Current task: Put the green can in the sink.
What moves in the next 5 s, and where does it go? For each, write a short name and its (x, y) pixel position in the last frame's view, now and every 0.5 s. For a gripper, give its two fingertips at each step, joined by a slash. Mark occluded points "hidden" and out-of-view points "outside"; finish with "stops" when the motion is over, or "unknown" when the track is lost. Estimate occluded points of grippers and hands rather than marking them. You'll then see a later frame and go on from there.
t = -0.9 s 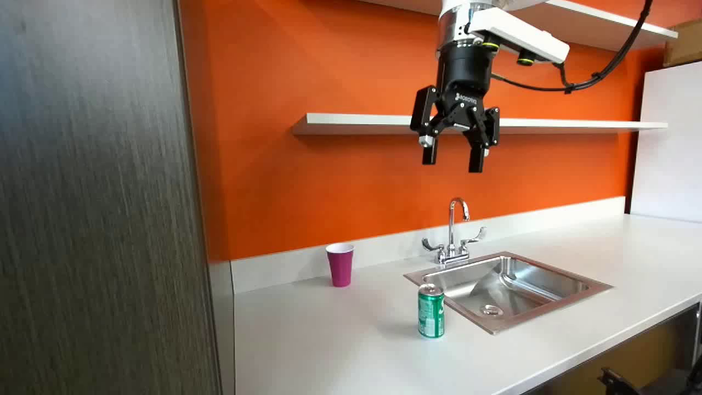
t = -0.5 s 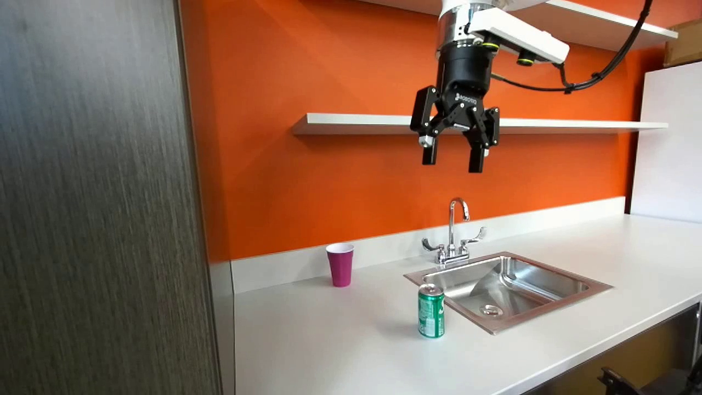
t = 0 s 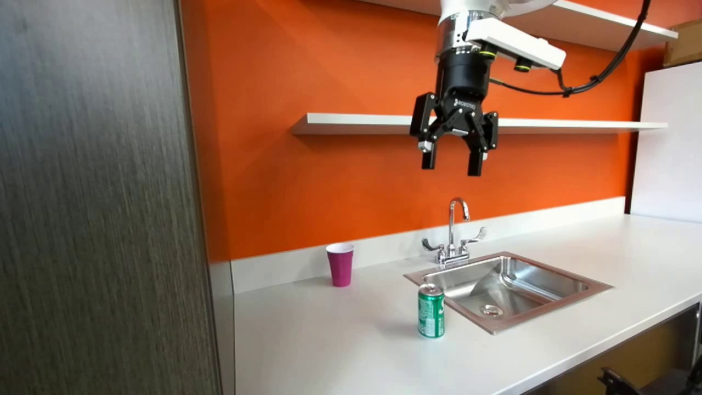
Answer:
green soda can: (431, 311) (431, 311) (431, 311) (431, 311) (431, 311) (431, 311) (431, 311) (432, 311) (432, 311) (430, 304) (430, 270)
gripper: (471, 175)/(431, 169) (463, 193)/(426, 194) (456, 220)/(420, 225) (447, 251)/(412, 256) (447, 277)/(413, 283) (450, 289)/(415, 295) (449, 293)/(414, 298) (449, 296)/(414, 301) (444, 301)/(420, 303) (441, 295)/(418, 297) (441, 264)/(418, 265)

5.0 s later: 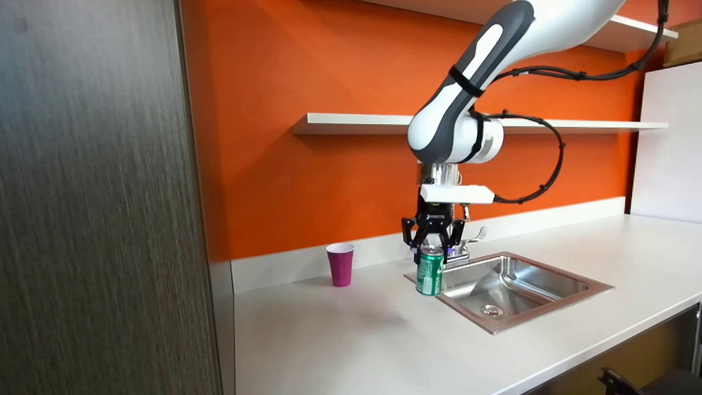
green soda can: (430, 270) (443, 247) (464, 242) (466, 241) (479, 250) (493, 260) (489, 273) (484, 289) (479, 303) stops
gripper: (441, 264)/(418, 265) (455, 241)/(432, 240) (477, 238)/(454, 234) (479, 238)/(457, 233) (485, 244)/(462, 239) (506, 257)/(483, 252) (502, 270)/(479, 267) (496, 283)/(475, 281) (490, 303)/(469, 301) (489, 303)/(467, 302) (492, 296)/(462, 293)

